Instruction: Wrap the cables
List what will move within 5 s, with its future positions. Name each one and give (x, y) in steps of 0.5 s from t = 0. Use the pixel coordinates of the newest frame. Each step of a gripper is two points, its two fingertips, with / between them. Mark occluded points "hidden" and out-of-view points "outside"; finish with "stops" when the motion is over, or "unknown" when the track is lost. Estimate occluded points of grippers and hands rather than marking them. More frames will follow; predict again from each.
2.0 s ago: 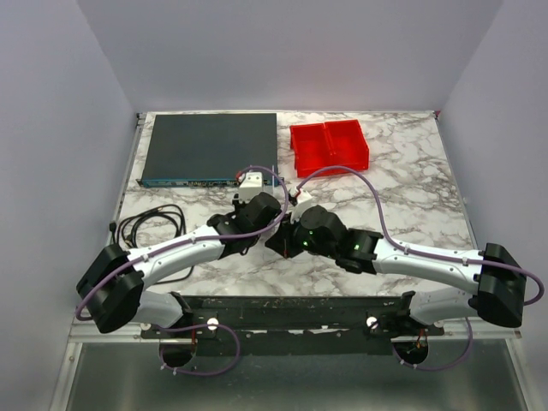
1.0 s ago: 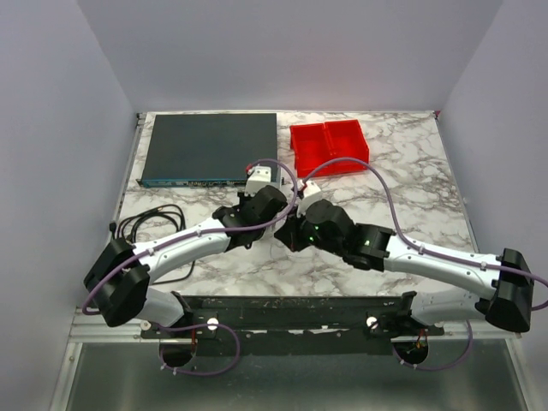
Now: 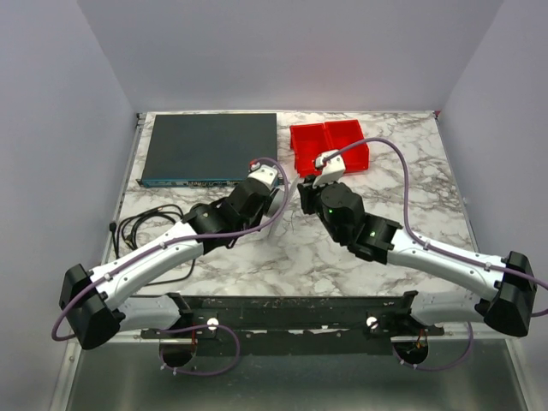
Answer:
white cable spool: (271, 206) (272, 201) (270, 183) (266, 159) (262, 145) (260, 135) (257, 126) (255, 122) (254, 119) (239, 102) (232, 92)
thin white cable: (289, 210) (289, 193) (286, 177) (291, 162) (292, 154) (285, 155) (263, 169) (268, 176) (263, 176) (250, 178) (246, 173)
robot's left gripper: (256, 211)/(256, 211) (254, 214)/(254, 214) (249, 198)/(249, 198) (245, 173)/(245, 173) (241, 162)/(241, 162) (241, 155)/(241, 155) (241, 146)/(241, 146) (241, 144)/(241, 144) (240, 141)/(240, 141) (228, 126)/(228, 126) (223, 113)/(223, 113)
robot's right gripper: (300, 183)/(303, 182) (302, 171)/(308, 169) (295, 178)/(309, 174) (290, 193)/(307, 188) (296, 192)/(312, 189) (301, 192)/(310, 191) (295, 204)/(296, 204) (274, 208)/(289, 204) (268, 217)/(275, 215) (270, 234)/(270, 234) (283, 242)/(283, 242)

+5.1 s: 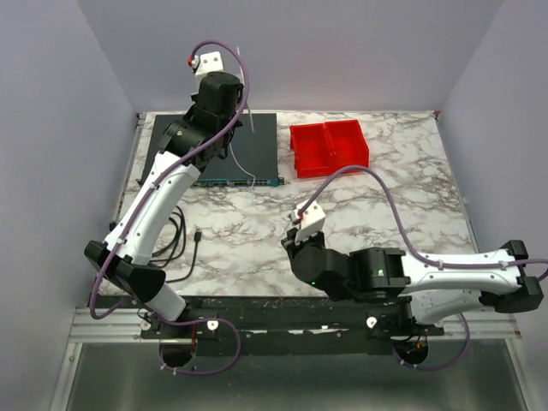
white cable spool: (231, 91) (244, 119) (257, 144) (272, 158) (278, 163) (277, 165) (268, 133) (248, 105) (257, 128) (276, 156) (280, 175)
thin white cable: (246, 172) (271, 149) (289, 123) (298, 116) (306, 120) (307, 131) (301, 148) (276, 152) (274, 158) (286, 157) (287, 166)
robot's left gripper: (223, 111)/(223, 111) (230, 143)/(230, 143) (243, 157)/(243, 157) (255, 170)/(255, 170) (258, 181)/(258, 181) (257, 180)/(257, 180) (254, 155)/(254, 155) (243, 130)/(243, 130) (248, 143)/(248, 143) (263, 170)/(263, 170) (268, 181)/(268, 181)
robot's right gripper: (286, 237)/(286, 237) (318, 162)/(318, 162) (317, 77)/(317, 77) (333, 49)/(333, 49) (345, 57)/(345, 57) (333, 96)/(333, 96) (310, 146)/(310, 146) (283, 171)/(283, 171) (283, 162)/(283, 162) (296, 149)/(296, 149) (300, 142)/(300, 142)

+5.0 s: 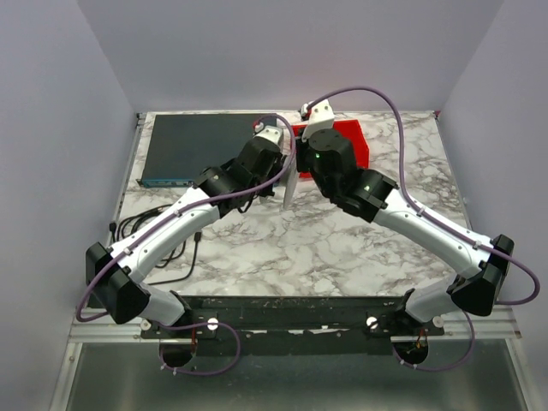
white cable spool: (280, 175) (279, 185) (282, 188) (283, 171) (287, 143) (291, 139) (296, 156) (296, 174) (291, 187) (283, 200) (281, 184)
thin white cable: (287, 166) (291, 169) (300, 166) (290, 154) (285, 131) (286, 123) (287, 137) (280, 153) (270, 163) (267, 181) (288, 186)
robot's left gripper: (268, 181)/(268, 181) (263, 190)/(263, 190) (261, 196)/(261, 196) (262, 182)/(262, 182) (266, 155)/(266, 155) (270, 148)/(270, 148) (271, 166)/(271, 166) (269, 180)/(269, 180) (265, 185)/(265, 185) (262, 194)/(262, 194) (259, 198)/(259, 198)
robot's right gripper: (300, 142)/(300, 142) (297, 142)/(297, 142) (310, 147)/(315, 145) (328, 152)/(341, 152) (326, 167)/(339, 169) (320, 170)/(330, 170) (330, 163)/(341, 165) (339, 176)/(349, 174) (342, 196)/(348, 186) (344, 189)/(348, 177) (345, 183)/(350, 172)

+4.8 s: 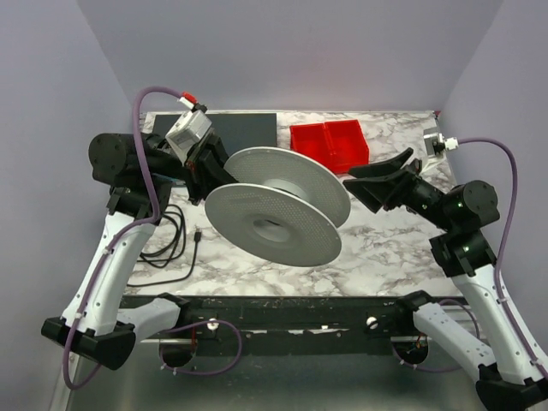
white cable spool: (278, 205) (286, 140) (287, 96) (284, 102) (279, 84) (288, 72) (293, 66) (297, 58) (305, 57) (313, 56) (314, 56)
thin white cable: (276, 197) (313, 164) (335, 141) (295, 148) (301, 143) (314, 129) (312, 125) (314, 121) (320, 121) (326, 121) (329, 118)
robot's left gripper: (260, 198)/(260, 198) (257, 162)/(257, 162) (264, 112)/(264, 112) (259, 116)/(259, 116) (257, 105)/(257, 105) (266, 97)/(266, 97) (274, 94)/(274, 94) (275, 85)/(275, 85) (285, 82)/(285, 82) (292, 83)/(292, 83) (293, 84)/(293, 84)
robot's right gripper: (345, 179)/(350, 168) (352, 177)/(357, 166) (336, 151)/(348, 149) (328, 161)/(342, 161) (321, 158)/(335, 156) (303, 169)/(316, 167) (305, 150)/(320, 155) (308, 151)/(321, 156) (317, 159)/(330, 164) (306, 155)/(318, 160) (308, 147)/(319, 153)

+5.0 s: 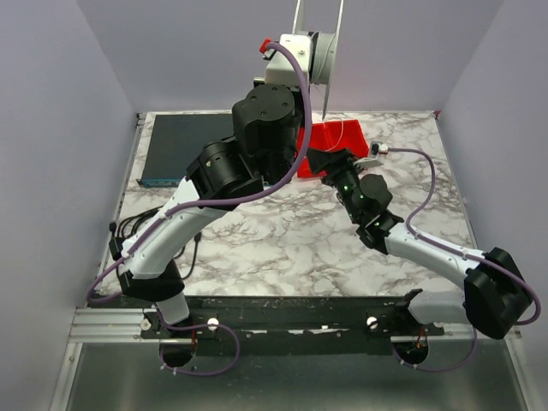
white cable spool: (315, 57) (301, 49) (292, 50) (306, 96) (307, 132) (300, 144) (294, 143) (292, 122) (295, 109) (300, 106) (303, 95)
thin white cable: (330, 118) (316, 119) (304, 125) (309, 147) (318, 149) (325, 134) (325, 127) (312, 130) (302, 116) (300, 97) (299, 91)
robot's left gripper: (293, 84)/(293, 84) (294, 85)/(294, 85) (273, 71)/(273, 71) (283, 110)/(283, 110) (283, 141)/(283, 141) (277, 166)/(277, 166) (273, 161)/(273, 161) (274, 141)/(274, 141) (280, 130)/(280, 130) (284, 128)/(284, 128) (285, 118)/(285, 118)
robot's right gripper: (308, 148)/(320, 154) (310, 150)/(310, 150) (291, 172)/(291, 172) (309, 152)/(309, 152) (325, 128)/(325, 128) (340, 109)/(340, 109) (337, 123)/(337, 123) (317, 153)/(319, 153) (309, 157)/(313, 157) (310, 158)/(316, 158) (320, 157)/(330, 157)

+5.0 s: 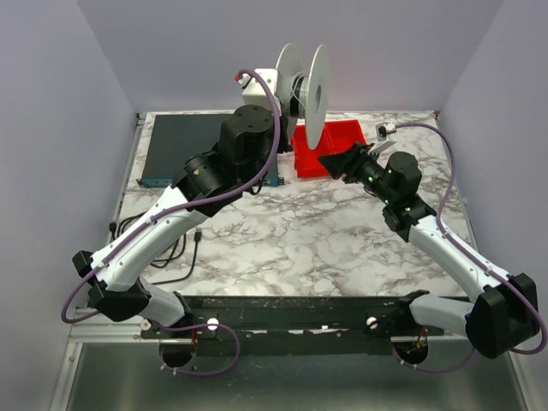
white cable spool: (303, 95) (302, 99) (299, 101) (300, 102) (301, 103) (302, 103) (298, 98) (287, 84) (285, 77) (290, 103) (291, 142)
thin white cable: (299, 91) (297, 91) (293, 89) (292, 90) (293, 91) (294, 91) (290, 88) (287, 96) (289, 107) (293, 137) (295, 148)
robot's left gripper: (285, 118)/(285, 118) (283, 123)/(283, 123) (278, 123)/(278, 123) (278, 126)/(278, 126) (280, 126)/(280, 126) (281, 126)/(281, 126) (280, 125)/(280, 125) (262, 104)/(262, 104) (266, 99)/(266, 99) (270, 117)/(270, 117) (271, 154)/(271, 154)
robot's right gripper: (320, 157)/(331, 157) (320, 154)/(334, 154) (310, 145)/(319, 142) (307, 136)/(310, 132) (300, 127)/(302, 122) (298, 123)/(299, 120) (300, 125)/(300, 125) (302, 153)/(302, 153) (289, 176)/(289, 176) (294, 162)/(294, 162) (305, 137)/(305, 137)

